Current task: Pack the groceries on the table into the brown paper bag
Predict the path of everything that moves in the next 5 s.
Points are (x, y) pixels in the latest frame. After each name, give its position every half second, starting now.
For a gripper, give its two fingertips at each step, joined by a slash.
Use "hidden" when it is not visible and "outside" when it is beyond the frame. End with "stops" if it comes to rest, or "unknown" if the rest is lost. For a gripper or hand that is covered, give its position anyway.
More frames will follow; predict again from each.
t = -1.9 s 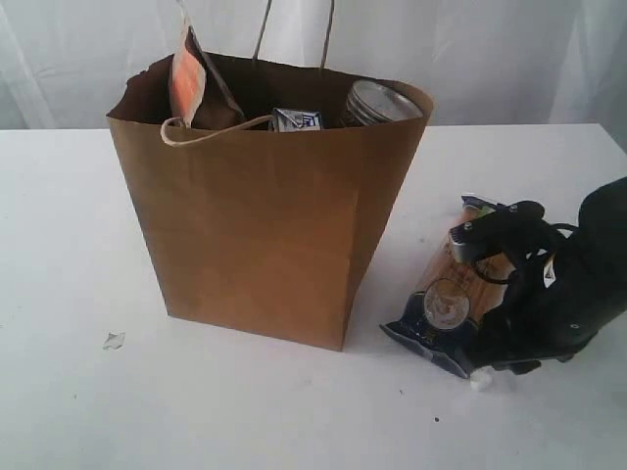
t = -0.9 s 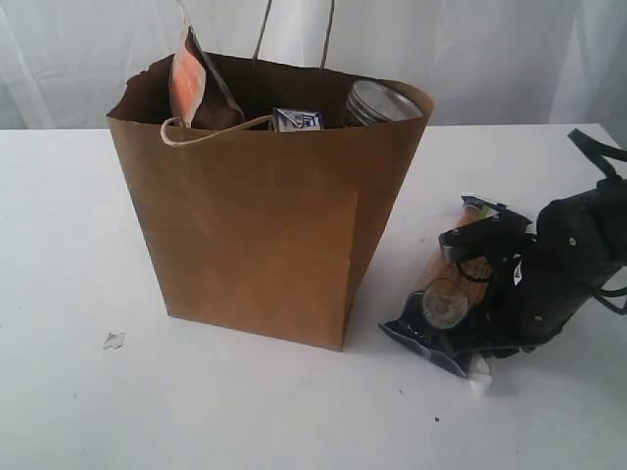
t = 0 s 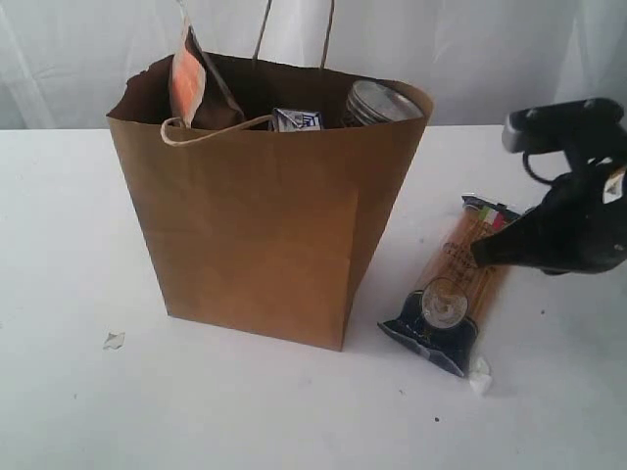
small white lump 1: hidden (546, 100) hidden hidden hidden (279, 108) hidden hidden hidden hidden hidden
robot's right gripper: (519, 253)/(526, 251) (538, 110)/(546, 108) (377, 55)/(383, 52) (304, 75)/(310, 72) (288, 98)/(293, 95) (266, 93)/(302, 74) (285, 54)/(334, 28) (429, 62)/(488, 27) (516, 243)/(572, 206) (519, 392)/(571, 373) (468, 411)/(515, 399)

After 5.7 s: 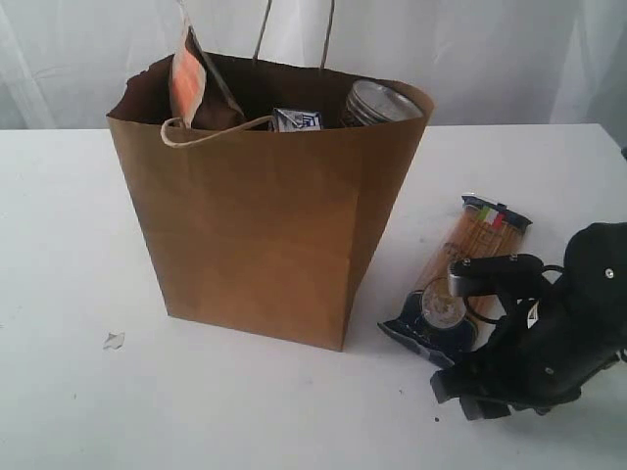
small white lump 2: hidden hidden hidden hidden hidden (484, 213) (405, 106) hidden hidden (258, 115) hidden
robot's right gripper: (466, 412)/(512, 402) (463, 402)/(501, 395) (462, 399)/(493, 393) (482, 394)/(488, 392) (501, 356)/(507, 354) (487, 220)/(493, 219) (360, 98)/(366, 95) (272, 97)/(278, 94) (269, 89)/(274, 86) (259, 95)/(287, 79) (253, 99)/(296, 74)

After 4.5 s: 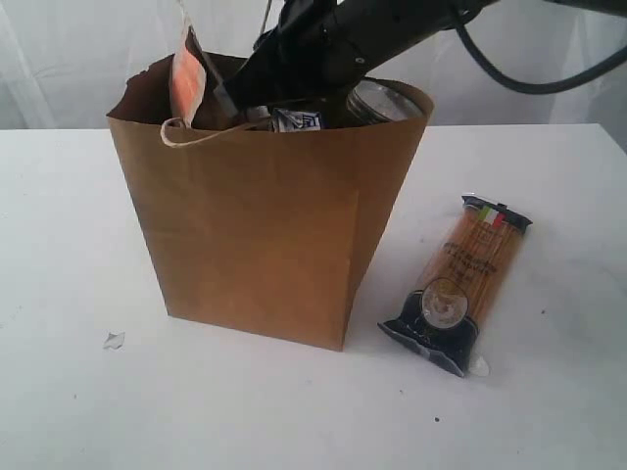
robot's right gripper: (259, 95)/(287, 79) (253, 99)/(296, 74) (293, 81)/(341, 54) (362, 163)/(412, 134) (436, 201)/(489, 171) (504, 282)/(556, 267) (469, 351)/(512, 338) (467, 376)/(508, 363) (462, 377)/(502, 363) (468, 374)/(488, 367) (479, 372)/(489, 369)

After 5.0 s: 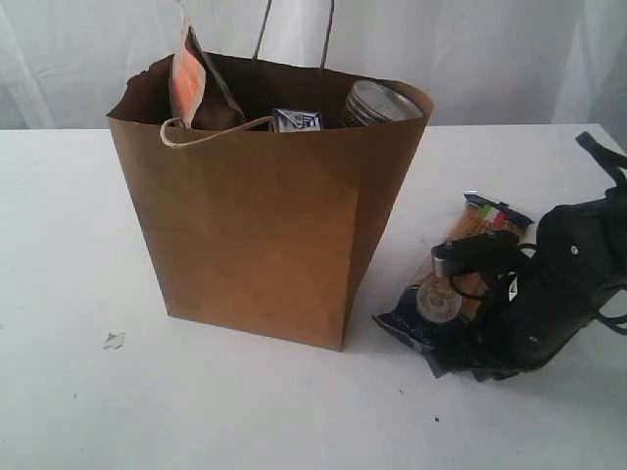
small blue and white carton: (297, 132) (297, 132) (297, 132) (297, 132) (297, 132) (297, 132) (297, 132) (299, 134) (304, 139) (304, 151) (304, 153)
robot's right gripper: (479, 372)/(489, 369) (492, 322)/(501, 319) (492, 218)/(501, 215) (397, 124)/(406, 120) (304, 90)/(312, 85) (264, 89)/(271, 84) (245, 83)/(253, 78) (242, 102)/(249, 98) (222, 108)/(264, 81) (229, 89)/(276, 62) (272, 101)/(322, 71)

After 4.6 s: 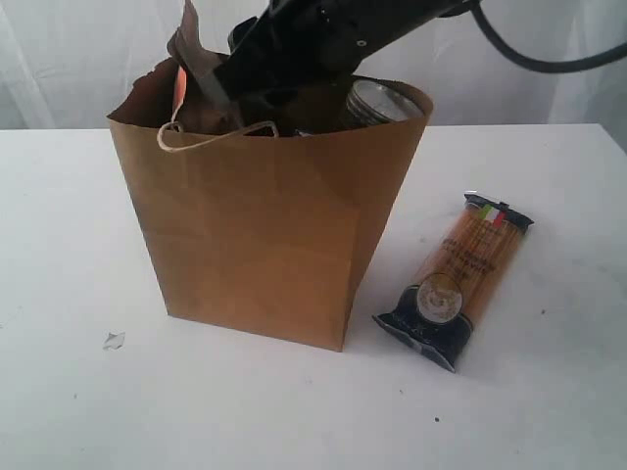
spaghetti packet: (457, 280) (457, 280) (457, 280) (457, 280) (457, 280) (457, 280) (456, 280) (453, 280) (451, 280) (456, 280) (479, 258)
robot's right gripper: (235, 91)/(282, 64) (287, 106)/(339, 77) (428, 118)/(495, 102) (553, 128)/(625, 141) (511, 185)/(565, 203) (466, 189)/(535, 211) (473, 194)/(537, 212) (464, 209)/(525, 227) (445, 216)/(506, 231) (456, 221)/(490, 226) (475, 157)/(502, 159)

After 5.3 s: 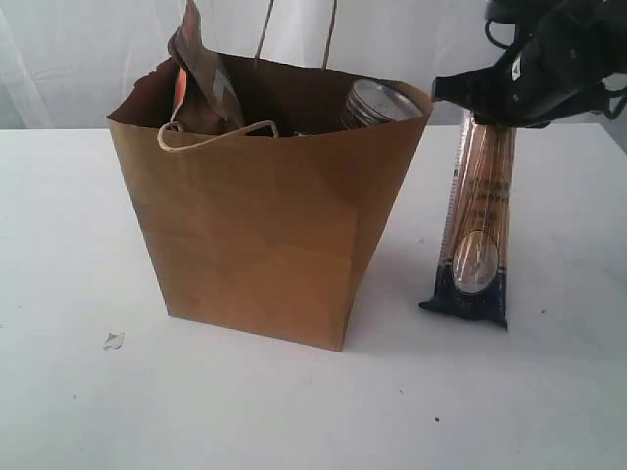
spaghetti packet: (477, 211) (479, 193) (510, 157) (481, 109) (452, 62) (423, 15) (359, 13) (295, 11) (261, 24) (261, 49) (262, 60)
robot's right gripper: (480, 110)/(507, 112) (500, 96)/(528, 97) (545, 44)/(578, 45) outside outside outside outside outside outside outside outside

